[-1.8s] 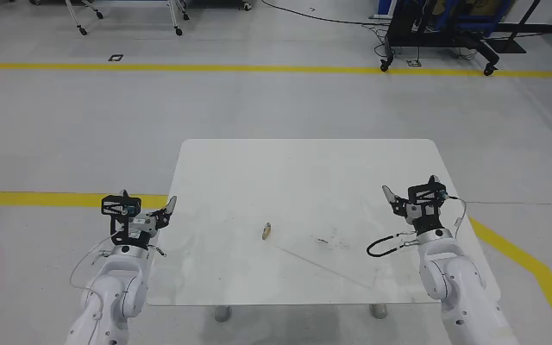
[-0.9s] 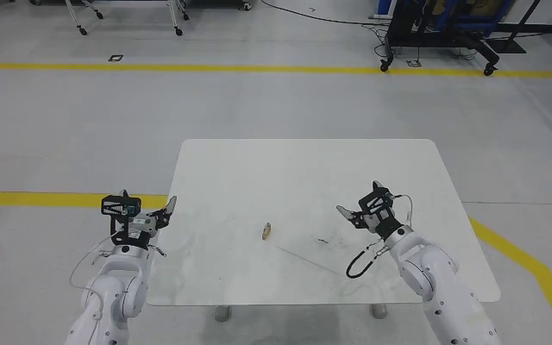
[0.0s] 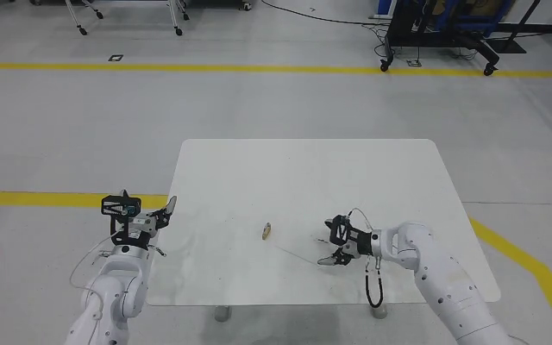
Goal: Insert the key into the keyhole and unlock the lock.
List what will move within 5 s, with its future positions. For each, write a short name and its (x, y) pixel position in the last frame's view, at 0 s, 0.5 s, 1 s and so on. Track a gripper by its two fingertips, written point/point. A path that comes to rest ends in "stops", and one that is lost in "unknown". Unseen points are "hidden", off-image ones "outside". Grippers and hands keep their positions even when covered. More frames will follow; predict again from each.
small silver key: (323, 241) (323, 241) (324, 231) (325, 221) (329, 209) (335, 199) (327, 195) (314, 194) (307, 191) stops
robot's left gripper: (125, 192)/(180, 198) (125, 192)/(180, 198) (125, 192)/(180, 198) (125, 192)/(180, 198) (125, 192)/(180, 198) (177, 180)/(217, 194) (239, 193)/(260, 215) (281, 196)/(275, 204) (294, 194)/(293, 197) (301, 198)/(301, 202) (304, 198)/(305, 199)
robot's right gripper: (319, 267)/(327, 223) (319, 248)/(321, 237) (324, 234)/(324, 233) (323, 220)/(323, 220) (333, 204)/(333, 204) (333, 198)/(333, 197) (340, 191)/(340, 190) (313, 188)/(313, 188) (311, 186)/(311, 186) (309, 188)/(309, 188) (306, 188)/(306, 188)

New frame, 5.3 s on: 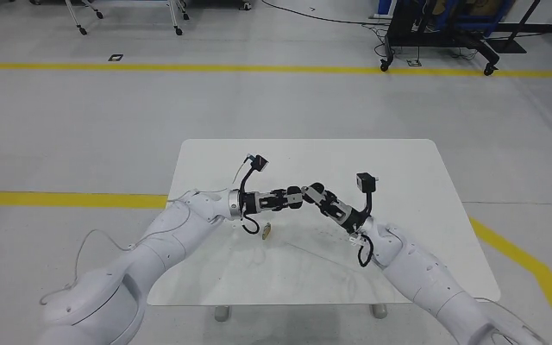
small silver key: (303, 192) (306, 191) (311, 203) (311, 219) (312, 228) (313, 225) (315, 222) (323, 214) (347, 191) stops
robot's left gripper: (305, 197)/(305, 198) (306, 195)/(306, 195) (310, 206)/(310, 206) (309, 226)/(309, 226) (309, 234)/(309, 234) (310, 234)/(310, 234) (310, 232)/(310, 232) (305, 213)/(309, 208) (275, 195)/(279, 193) (255, 198)/(285, 219) (249, 228)/(271, 247)
robot's right gripper: (306, 188)/(306, 188) (311, 187)/(311, 186) (318, 196)/(317, 183) (326, 226)/(327, 206) (317, 226)/(317, 219) (312, 230)/(311, 225) (311, 226)/(311, 225) (320, 214)/(320, 214) (349, 189)/(349, 189) stops

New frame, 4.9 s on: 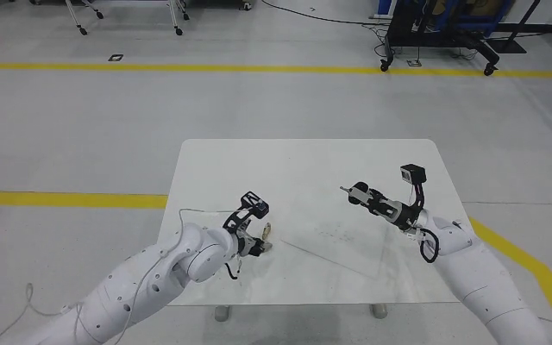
small silver key: (347, 191) (347, 191) (347, 191) (347, 191) (347, 191) (347, 191) (347, 191) (332, 184) (332, 172) (312, 164) (309, 168)
brass padlock: (267, 231) (267, 231) (267, 229) (267, 225) hidden (283, 207) (282, 214) (287, 200) (292, 201) (293, 193) (284, 194)
robot's left gripper: (247, 227)/(274, 251) (256, 228)/(271, 241) (270, 230)/(271, 231) (267, 224)/(267, 224) (266, 213)/(267, 214) (284, 206)/(285, 207) (279, 211)/(280, 211) (281, 196)/(282, 196) (285, 197)/(285, 197) (287, 189)/(287, 189) (288, 184)/(288, 184)
robot's right gripper: (349, 189)/(349, 189) (349, 189)/(349, 189) (349, 189)/(349, 189) (349, 189)/(349, 189) (349, 189)/(349, 189) (349, 189)/(349, 189) (349, 189)/(349, 189) (334, 183)/(334, 183) (334, 172)/(334, 172) (315, 164)/(315, 164) (303, 173)/(303, 173)

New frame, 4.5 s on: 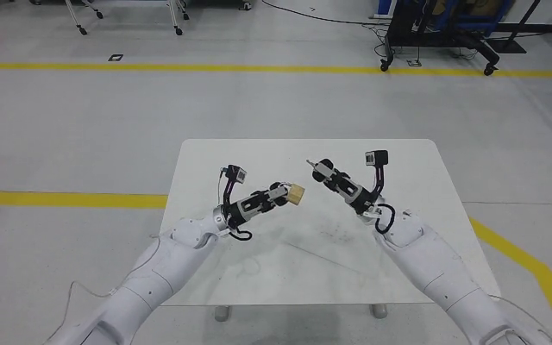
small silver key: (312, 164) (309, 168) (306, 172) (317, 179) (327, 187) (332, 194) (334, 201) (348, 216) (336, 212) (332, 205) (332, 207)
brass padlock: (293, 193) (284, 194) (275, 194) (285, 190) (294, 186) (305, 189) (316, 192) (323, 193) stops
robot's left gripper: (287, 189)/(287, 189) (288, 184)/(288, 184) (286, 181)/(286, 181) (289, 181)/(288, 180) (306, 180)/(306, 180) (326, 183)/(326, 182) (332, 188)/(332, 188) (332, 187)/(332, 187) (331, 190)/(331, 190) stops
robot's right gripper: (315, 164)/(315, 164) (303, 173)/(303, 173) (308, 171)/(308, 171) (314, 167)/(314, 167) (331, 182)/(331, 182) (334, 195)/(334, 195) (332, 196)/(333, 195) (348, 216)/(349, 216) (334, 211)/(335, 211) (332, 204)/(332, 204) (332, 205)/(332, 205)

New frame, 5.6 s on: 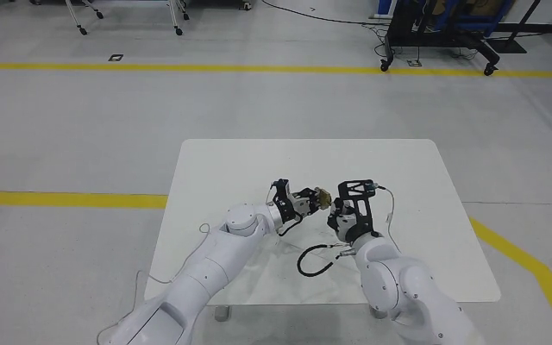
small silver key: (332, 205) (329, 204) (329, 203) (329, 202) (329, 202) (329, 202) (323, 200) (309, 197) (303, 204) (302, 203) (299, 199)
brass padlock: (323, 198) (323, 197) (323, 196) (324, 195) (324, 195) (324, 194) (317, 193) (302, 194) (297, 202) (296, 201) (293, 197)
robot's left gripper: (331, 192)/(331, 192) (330, 192)/(330, 191) (330, 191)/(330, 190) (330, 190)/(330, 190) (331, 191)/(331, 191) (328, 188)/(328, 187) (321, 185)/(321, 185) (309, 187)/(309, 187) (307, 202)/(307, 201) (304, 196)/(304, 196) (303, 196)/(303, 195)
robot's right gripper: (331, 204)/(331, 204) (328, 204)/(329, 204) (328, 203)/(328, 203) (331, 201)/(331, 201) (329, 199)/(330, 199) (308, 199)/(353, 200) (307, 207)/(339, 202) (313, 218)/(328, 210) (306, 204)/(303, 206) (299, 204)/(299, 205) (298, 200)/(298, 200)

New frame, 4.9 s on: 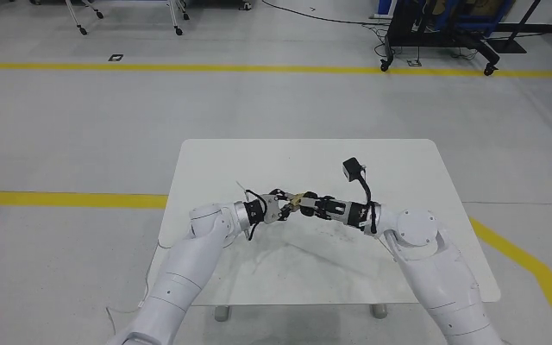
small silver key: (301, 203) (291, 185) (298, 188) (306, 193) (305, 194) (305, 194) (294, 204) (285, 207) (293, 208) (320, 229) (329, 223)
brass padlock: (295, 201) (283, 182) (292, 181) (300, 183) (300, 184) (301, 184) (296, 193) (290, 193) (298, 195) (319, 218) (322, 218)
robot's left gripper: (304, 196)/(304, 196) (289, 175)/(289, 175) (301, 173)/(301, 173) (303, 173)/(303, 172) (304, 174)/(304, 174) (304, 175)/(304, 175) (305, 179)/(305, 178) (295, 173)/(295, 173) (306, 178)/(306, 177) (321, 207)/(321, 206) (307, 213)/(323, 203)
robot's right gripper: (299, 201)/(299, 201) (300, 196)/(301, 199) (320, 181)/(303, 216) (316, 190)/(304, 215) (308, 190)/(303, 203) (306, 193)/(306, 193) (308, 192)/(308, 192) (317, 181)/(309, 198) (356, 157)/(330, 198) stops

